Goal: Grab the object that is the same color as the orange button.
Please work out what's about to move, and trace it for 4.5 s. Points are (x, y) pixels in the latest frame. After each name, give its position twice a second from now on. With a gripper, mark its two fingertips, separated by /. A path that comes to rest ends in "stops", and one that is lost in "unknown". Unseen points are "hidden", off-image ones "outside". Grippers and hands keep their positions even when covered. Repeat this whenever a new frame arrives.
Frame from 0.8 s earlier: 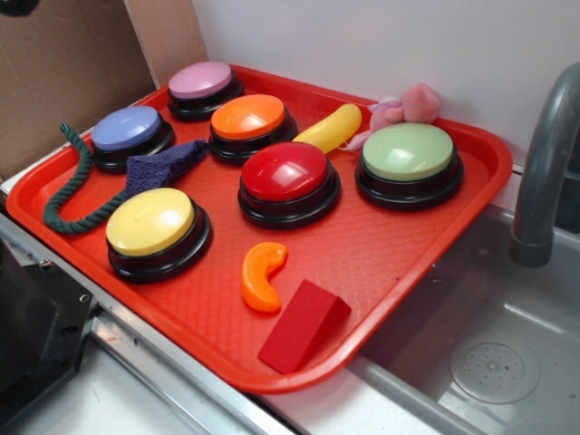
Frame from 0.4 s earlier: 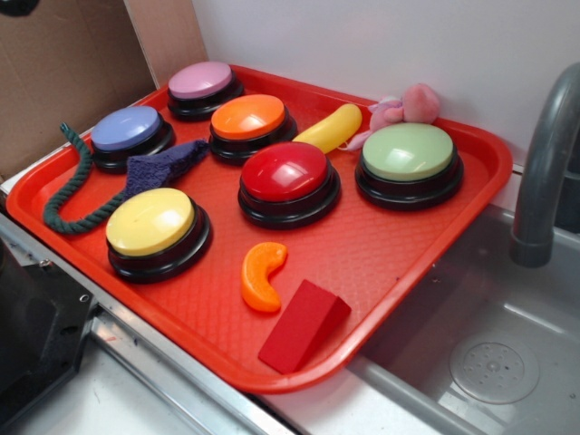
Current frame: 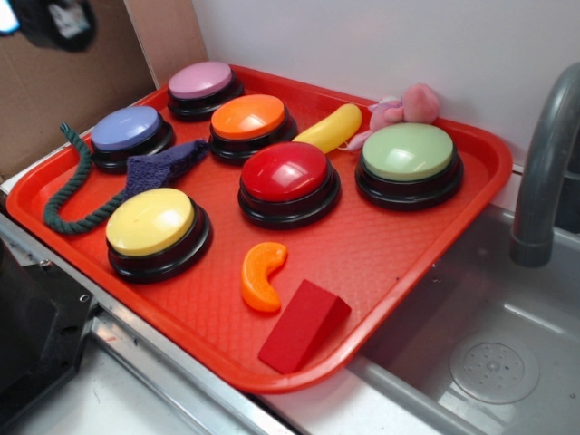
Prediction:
orange toy fruit slice: (261, 275) (261, 275) (261, 275) (261, 275) (263, 275) (268, 275) (274, 275) (266, 253) (274, 163) (218, 33)
robot's right gripper: (23, 36)/(78, 45) (110, 132)/(191, 138) (187, 221)/(269, 219) (221, 265)/(303, 262) (230, 283)/(309, 275) (250, 288)/(315, 278) (261, 289)/(306, 281) (255, 257)/(297, 257) (267, 157)/(307, 163) (204, 10)/(241, 10)

